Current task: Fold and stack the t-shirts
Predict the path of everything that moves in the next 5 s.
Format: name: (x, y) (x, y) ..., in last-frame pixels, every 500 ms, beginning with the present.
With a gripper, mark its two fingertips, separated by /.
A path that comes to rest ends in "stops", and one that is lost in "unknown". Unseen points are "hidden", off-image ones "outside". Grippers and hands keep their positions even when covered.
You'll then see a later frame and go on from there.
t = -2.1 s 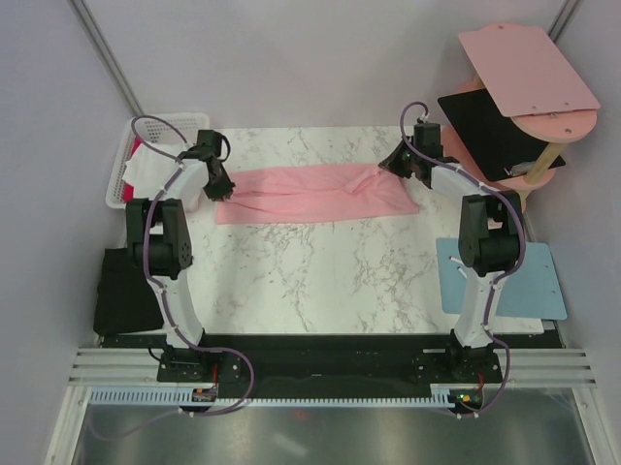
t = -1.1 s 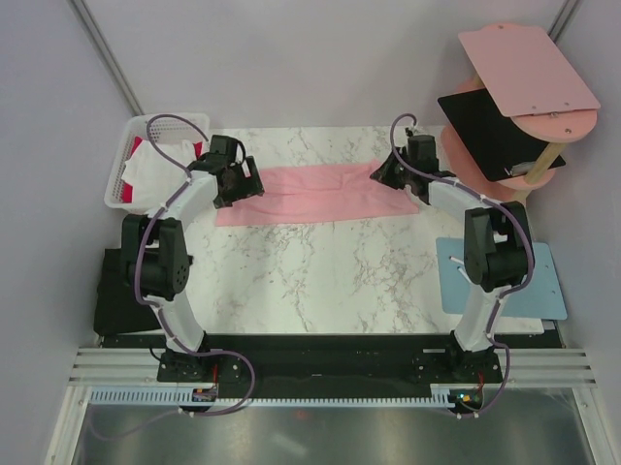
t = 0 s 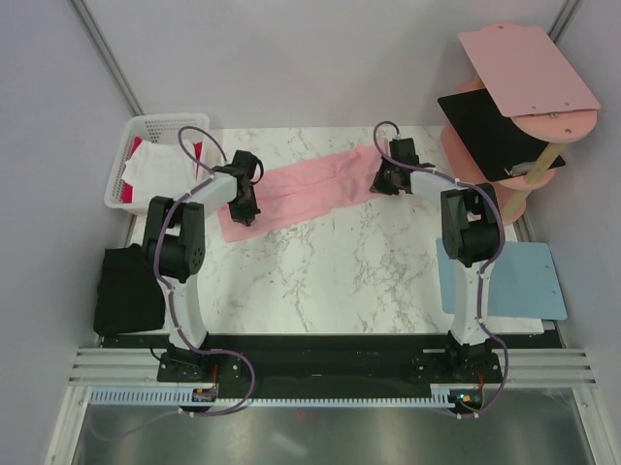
pink t-shirt: (306, 192) (308, 204) (312, 214) (312, 215) (314, 216) (321, 220) (331, 228) (332, 229) (332, 229) (332, 227) (333, 215)
robot's left gripper: (250, 224)/(250, 224) (305, 270)/(305, 270) (297, 249)/(297, 249) (267, 251)/(267, 251) (262, 248)/(262, 248) (259, 254)/(259, 254) (260, 266)/(266, 264) (271, 289)/(293, 281) (288, 302)/(303, 298) (301, 305)/(301, 305) (310, 274)/(310, 274)
robot's right gripper: (372, 189)/(372, 189) (353, 165)/(353, 165) (357, 167)/(357, 167) (308, 242)/(308, 242) (319, 272)/(319, 272) (342, 278)/(342, 278) (359, 273)/(369, 270) (372, 293)/(396, 297) (354, 307)/(371, 316) (358, 311)/(358, 311) (356, 279)/(356, 279)

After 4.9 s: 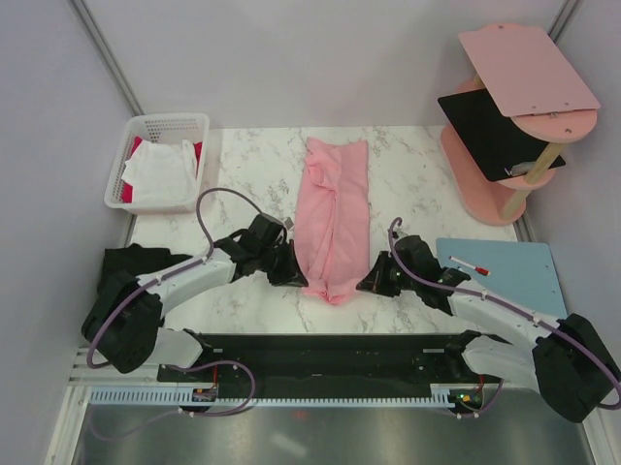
pink t-shirt: (333, 220) (333, 208) (333, 202) (334, 198) (334, 198) (334, 198) (334, 199) (335, 218) (337, 197) (336, 194) (340, 178)
robot's left gripper: (306, 284)/(306, 284) (311, 242)/(311, 242) (312, 223)/(312, 223) (303, 217)/(320, 208) (285, 224)/(308, 214) (284, 251)/(304, 243) (305, 249)/(305, 249) (300, 264)/(300, 264) (311, 212)/(311, 212) (315, 178)/(315, 178) (316, 160)/(316, 160)
robot's right gripper: (358, 287)/(358, 287) (357, 244)/(357, 244) (356, 225)/(356, 225) (350, 202)/(366, 205) (362, 209)/(389, 215) (362, 244)/(384, 252) (357, 249)/(357, 249) (358, 272)/(358, 272) (360, 216)/(360, 216) (366, 192)/(366, 192) (365, 162)/(365, 162)

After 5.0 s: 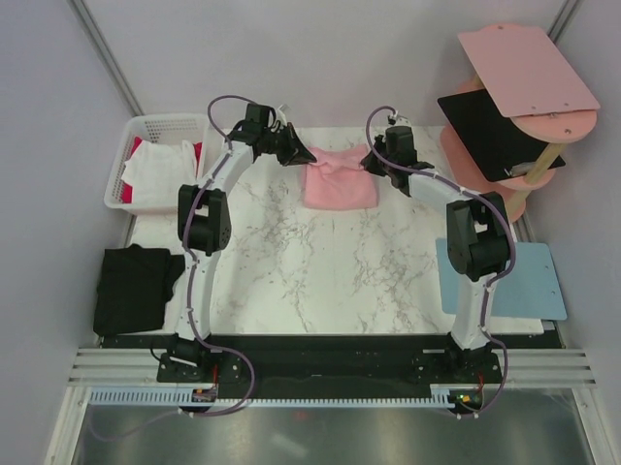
pink t-shirt: (340, 178) (343, 173) (343, 173) (341, 173) (338, 201) (334, 224) (333, 229) (333, 229) (333, 229) (333, 226) (329, 221)
robot's left gripper: (316, 160)/(316, 160) (303, 176)/(319, 163) (308, 201)/(327, 192) (313, 196)/(317, 194) (310, 222)/(310, 222) (289, 255)/(311, 249) (292, 208)/(315, 204) (297, 202)/(312, 199) (305, 205)/(305, 205) (297, 201)/(297, 201) (284, 202)/(284, 202)
robot's right gripper: (365, 162)/(365, 162) (356, 152)/(379, 161) (367, 167)/(392, 176) (367, 186)/(377, 189) (369, 216)/(369, 216) (359, 241)/(383, 248) (356, 215)/(380, 221) (354, 210)/(374, 216) (360, 203)/(364, 204) (360, 193)/(360, 193) (344, 183)/(344, 183)

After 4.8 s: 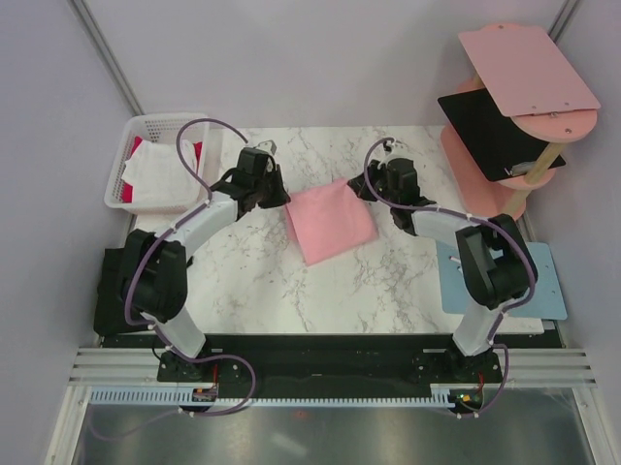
pink t-shirt: (330, 221) (328, 221) (327, 221) (327, 221) (327, 221) (327, 221) (327, 221) (327, 221) (327, 221) (336, 218) (342, 216)
folded black t-shirt: (133, 289) (133, 289) (133, 289) (133, 289) (133, 289) (145, 281) (217, 245) (237, 228) stops
robot's left gripper: (288, 199)/(288, 199) (269, 208)/(293, 202) (215, 238)/(243, 229) (165, 271)/(193, 259) (150, 279)/(171, 264) (174, 267)/(174, 267) (248, 233)/(248, 233) (265, 212)/(286, 204) (278, 229)/(302, 223) (301, 238)/(323, 234) (323, 232)/(323, 232)
robot's right gripper: (351, 182)/(351, 182) (336, 180)/(357, 185) (358, 175)/(385, 181) (352, 208)/(377, 212) (347, 216)/(371, 219) (347, 217)/(371, 220) (347, 216)/(372, 220) (349, 215)/(374, 218) (357, 218)/(382, 222) (360, 218)/(385, 223) (366, 217)/(391, 222)

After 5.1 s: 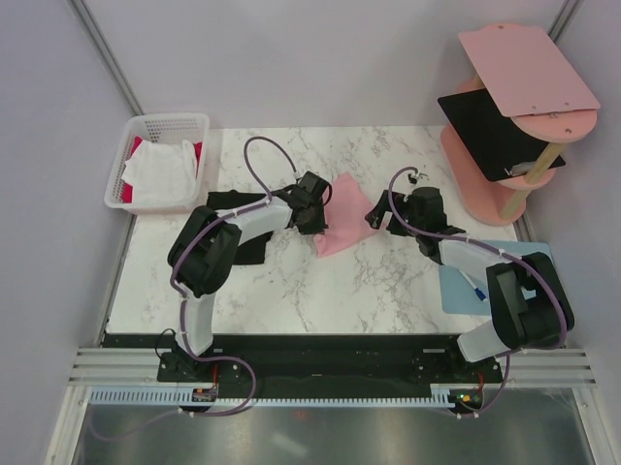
pink t-shirt: (343, 216) (309, 211) (274, 214) (247, 217) (234, 222) (226, 230) (225, 231) (229, 231) (242, 233) (256, 234) (269, 235)
folded black t-shirt: (237, 228) (237, 228) (234, 228) (234, 228) (234, 228) (234, 228) (234, 228) (237, 228) (250, 230) (264, 230) (278, 230)
robot's left gripper: (322, 231)/(322, 231) (291, 213)/(291, 213) (259, 210)/(259, 210) (225, 215)/(225, 215) (208, 224)/(209, 224) (182, 221)/(213, 212) (248, 209)/(248, 209) (250, 218)/(250, 218) (281, 227)/(281, 227) (286, 216)/(286, 216) (284, 220)/(284, 220)
robot's right gripper: (367, 216)/(392, 222) (368, 219)/(393, 225) (364, 224)/(387, 231) (362, 227)/(384, 234) (360, 227)/(382, 234) (359, 225)/(381, 232) stops

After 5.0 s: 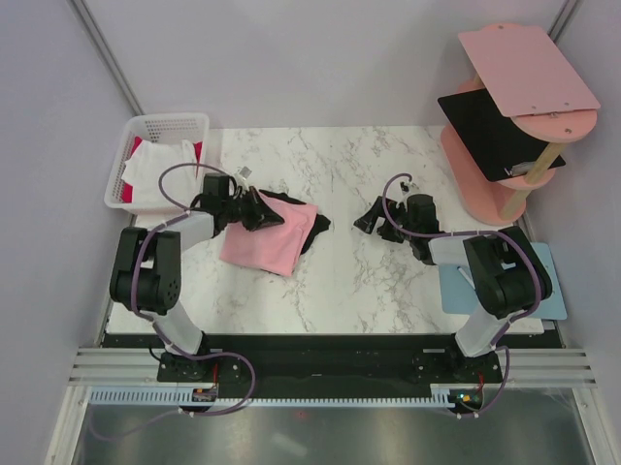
pink t-shirt: (269, 235) (272, 231) (275, 229) (274, 230) (271, 233) (268, 237) (235, 268) (231, 272) (231, 272) (220, 276) (169, 283)
folded black t-shirt: (278, 231) (281, 228) (282, 227) (281, 228) (279, 231) (277, 235) (244, 265) (240, 269) (240, 269) (229, 273) (181, 280)
robot's left gripper: (284, 220)/(284, 220) (304, 214)/(304, 214) (304, 214)/(304, 214) (289, 177)/(289, 177) (297, 201)/(297, 201) (292, 212)/(292, 212) (245, 236)/(245, 236) (291, 223)/(291, 223) (284, 262)/(284, 262) (267, 268)/(267, 268) (212, 279)/(212, 279)
robot's right gripper: (356, 223)/(377, 230) (355, 223)/(376, 229) (355, 222)/(376, 228) (355, 222)/(376, 227) (356, 223)/(377, 228) (356, 223)/(377, 229) (356, 224)/(377, 229) (357, 225)/(378, 231) (370, 222)/(396, 226) stops

